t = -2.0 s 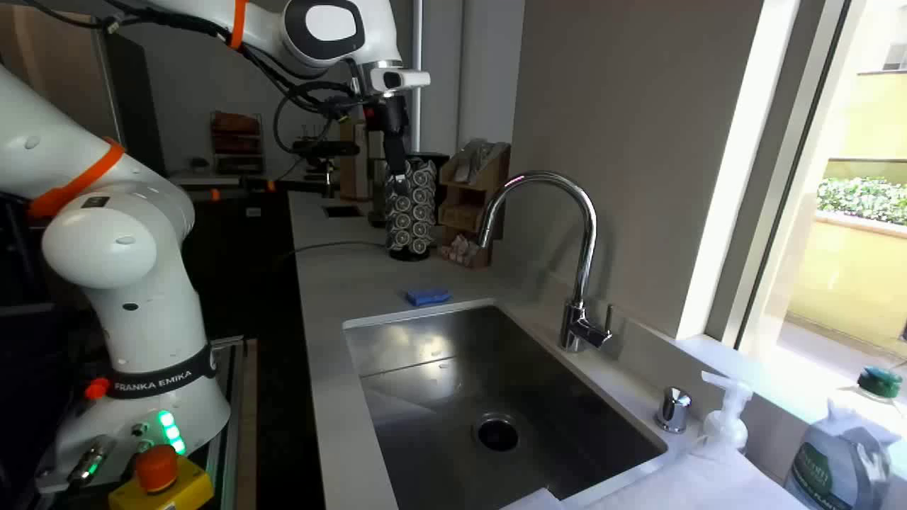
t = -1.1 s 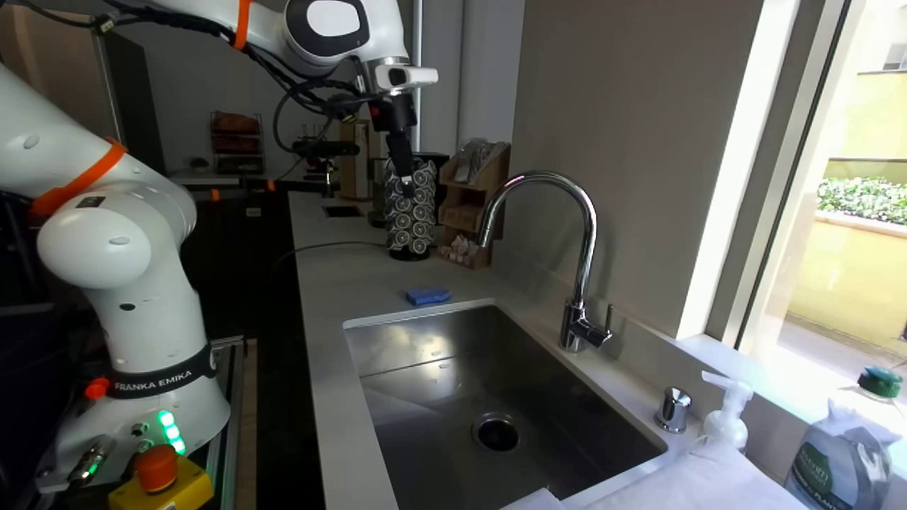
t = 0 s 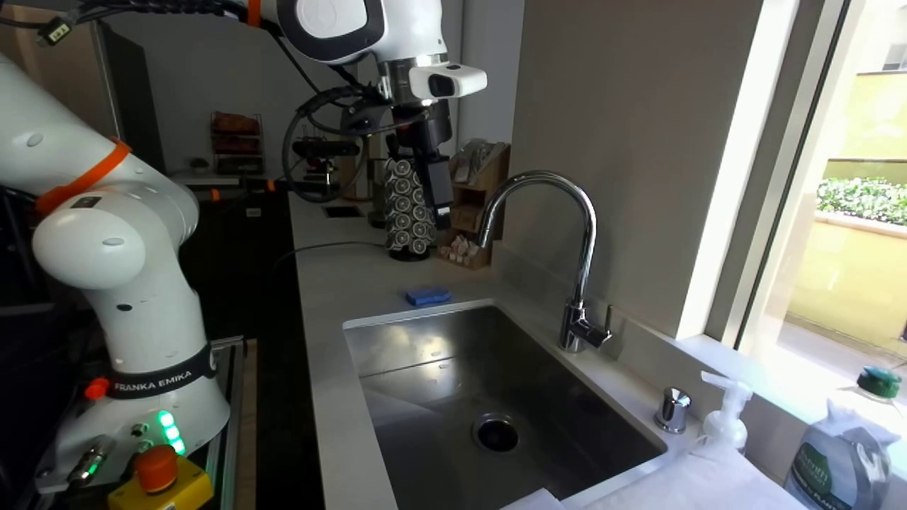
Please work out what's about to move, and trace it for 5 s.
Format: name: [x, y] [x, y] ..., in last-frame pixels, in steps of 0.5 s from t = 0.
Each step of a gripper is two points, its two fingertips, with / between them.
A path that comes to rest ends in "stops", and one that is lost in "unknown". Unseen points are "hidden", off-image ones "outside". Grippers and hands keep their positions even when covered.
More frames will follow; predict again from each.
white cloth: [539, 503] [539, 503] [539, 503] [539, 503] [539, 503] [539, 503] [539, 503] [539, 503] [543, 503] [552, 501] [561, 499]
gripper: [445, 229]/[433, 209] [439, 268]/[425, 247] [447, 347]/[430, 314] [465, 403]/[446, 361] [467, 407]/[447, 364] [477, 457]/[453, 411] [480, 495]/[470, 475] outside outside outside outside

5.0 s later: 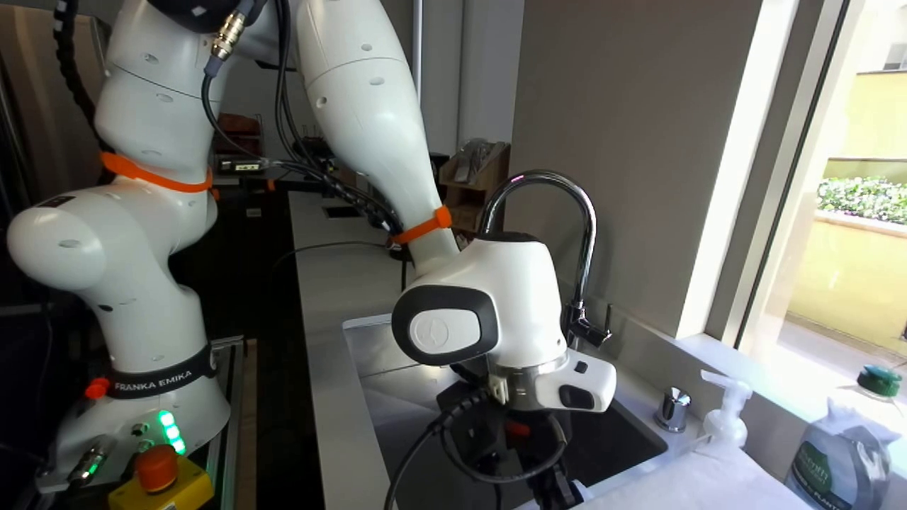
gripper: outside outside outside [590, 506]/[590, 505] [599, 495]/[599, 494] [618, 474]/[618, 473] [616, 436]/[616, 436] [627, 394]/[615, 378] [638, 377]/[615, 350] [691, 373]/[659, 337] [730, 401]/[701, 358]

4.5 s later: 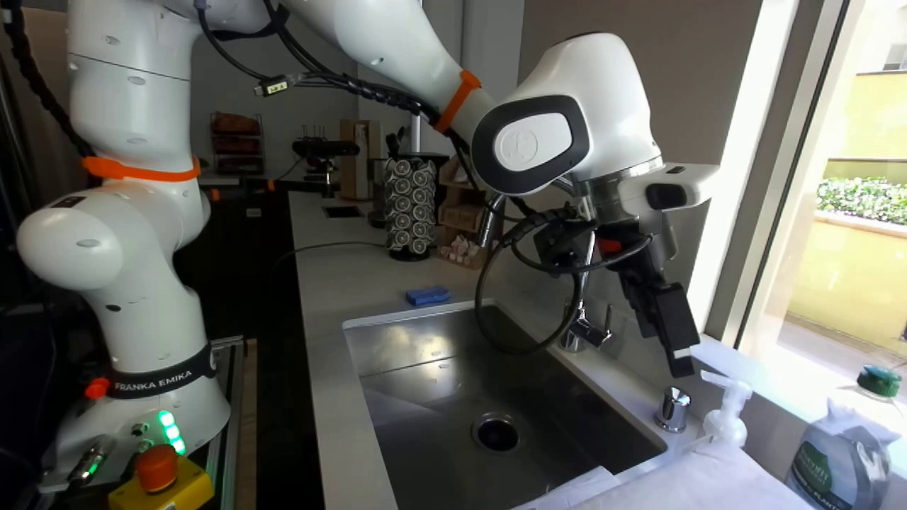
clear soap pump bottle: [721, 429] [721, 429] [721, 429] [723, 429] [726, 429] [728, 429] [731, 424] [719, 420] [697, 419] [675, 418] [660, 421]
gripper: [687, 373]/[655, 337] [729, 399]/[699, 357] [738, 404]/[716, 360] [742, 402]/[729, 376] [745, 399]/[737, 384] [747, 400]/[739, 384] [747, 395]/[736, 379] [753, 375]/[737, 360] [730, 366]/[712, 352] [700, 374]/[682, 360] [679, 380]/[660, 366]

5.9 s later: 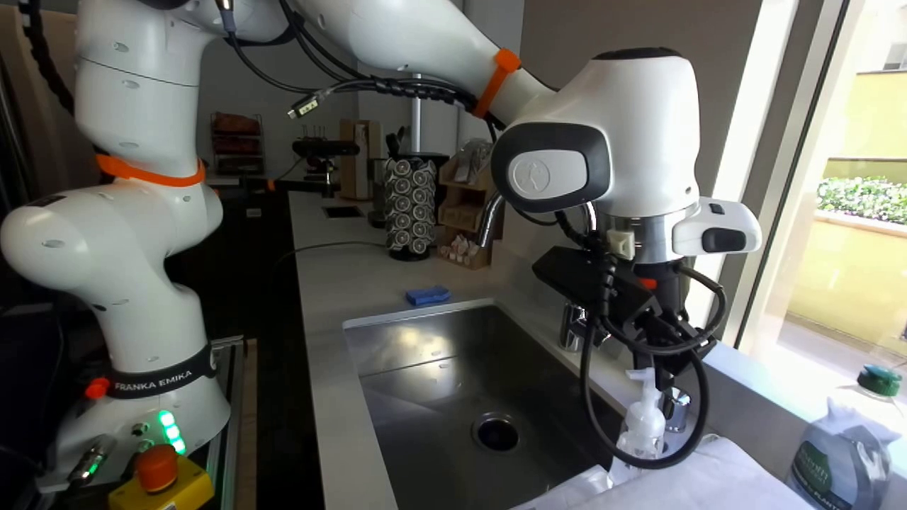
gripper: [662, 387]/[643, 373] [664, 395]/[633, 373] [674, 405]/[613, 363] [686, 381]/[628, 346] [674, 373]/[652, 360] [662, 371]/[662, 370] [664, 378]/[664, 377] [660, 384]/[660, 384] stops

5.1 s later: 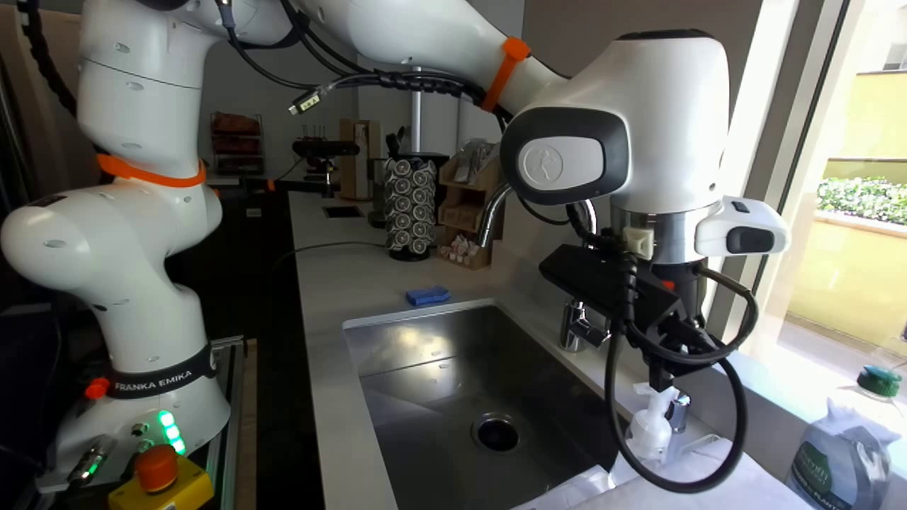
gripper: [660, 388]/[660, 388] [655, 391]/[654, 391] [656, 393]/[655, 393] [661, 404]/[645, 393] [668, 443]/[618, 402] [670, 456]/[613, 403] [685, 441]/[628, 390] [714, 408]/[651, 362] [719, 365]/[657, 325] [709, 333]/[650, 298] [695, 316]/[639, 285]

